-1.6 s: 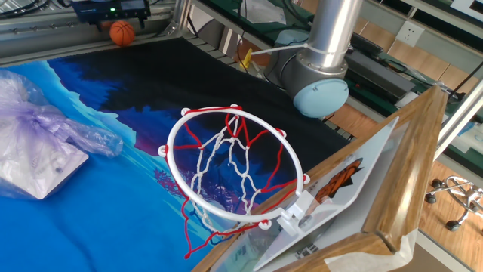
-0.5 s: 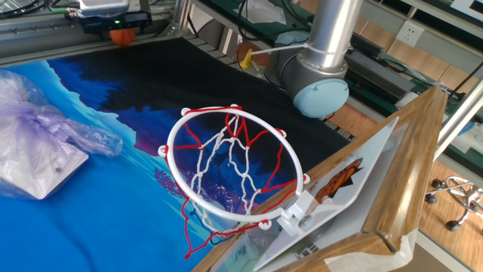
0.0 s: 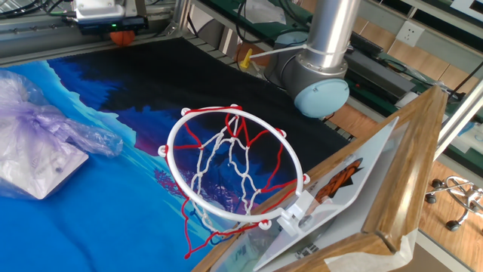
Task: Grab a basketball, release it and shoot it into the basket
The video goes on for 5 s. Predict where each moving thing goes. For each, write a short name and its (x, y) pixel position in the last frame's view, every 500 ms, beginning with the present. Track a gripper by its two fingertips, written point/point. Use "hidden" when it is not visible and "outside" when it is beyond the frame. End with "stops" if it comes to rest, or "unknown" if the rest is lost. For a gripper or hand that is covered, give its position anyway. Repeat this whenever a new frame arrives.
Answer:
small orange basketball: (122, 33) (122, 33) (122, 33) (122, 33) (122, 33) (122, 33) (124, 33) (128, 34) (133, 35) (138, 37) (141, 39)
robot gripper: (102, 38)/(143, 33) (103, 37)/(143, 33) (103, 36)/(143, 33) (104, 36)/(143, 32) (104, 35)/(143, 32) (104, 35)/(143, 32) (107, 34)/(145, 32) (112, 34)/(149, 32) (117, 33)/(154, 32) (122, 33)/(158, 31) (124, 32)/(159, 31)

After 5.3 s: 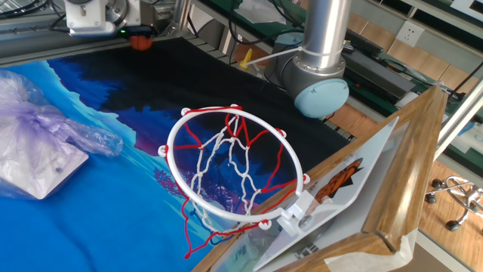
small orange basketball: (141, 39) (149, 41) (152, 42) (151, 41) (149, 41) stops
robot gripper: (124, 32)/(159, 31) (128, 39)/(163, 32) (129, 38)/(164, 32) (132, 34)/(166, 29) (131, 33)/(165, 30) (129, 34)/(163, 33) (129, 34)/(163, 35) (127, 37)/(162, 38) (123, 42)/(158, 42) (121, 45)/(156, 45) (125, 46)/(159, 40)

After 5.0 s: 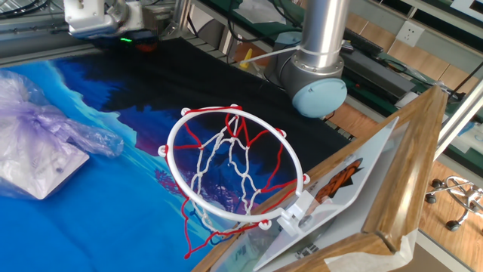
small orange basketball: (146, 40) (152, 39) (158, 36) (161, 35) (163, 34) (166, 34) stops
robot gripper: (125, 46)/(159, 40) (131, 48)/(165, 41) (134, 43)/(167, 39) (137, 39)/(171, 34) (137, 37)/(170, 33) (136, 35)/(169, 33) (136, 35)/(169, 32) (134, 36)/(168, 34) (130, 39)/(163, 41) (125, 41)/(159, 46) (129, 37)/(162, 39)

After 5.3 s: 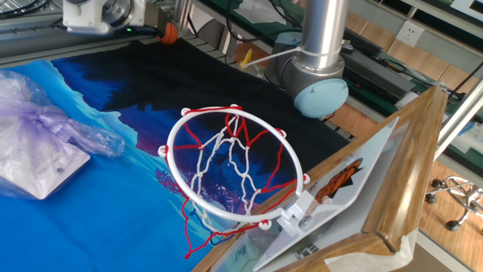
robot gripper: (131, 33)/(164, 34) (140, 22)/(172, 21) (158, 6)/(188, 8) (162, 11)/(189, 14) (156, 25)/(184, 26) (153, 23)/(181, 25) (151, 17)/(178, 19) (149, 13)/(177, 15) (147, 14)/(175, 17) (148, 19)/(177, 22) (152, 27)/(180, 29)

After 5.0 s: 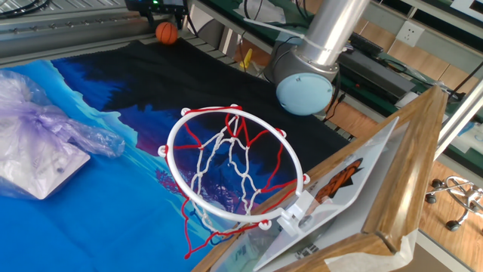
robot gripper: (152, 27)/(180, 29) (156, 33)/(185, 36) (158, 36)/(188, 39) (157, 35)/(187, 39) (156, 35)/(186, 39) (155, 32)/(185, 36) (154, 32)/(184, 36) stops

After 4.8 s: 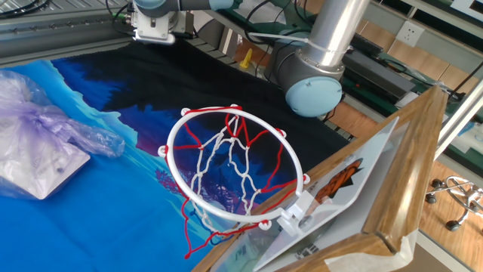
small orange basketball: hidden hidden hidden hidden hidden (173, 42) (171, 55) (166, 54) (154, 57) (143, 57) (143, 55)
robot gripper: (152, 29)/(181, 35) (152, 29)/(180, 34) (154, 29)/(177, 33) (155, 28)/(177, 33) (158, 22)/(179, 26) (163, 41)/(186, 44) (160, 53)/(184, 57) (154, 52)/(179, 57) (141, 54)/(168, 60) (130, 53)/(157, 60) (129, 51)/(156, 58)

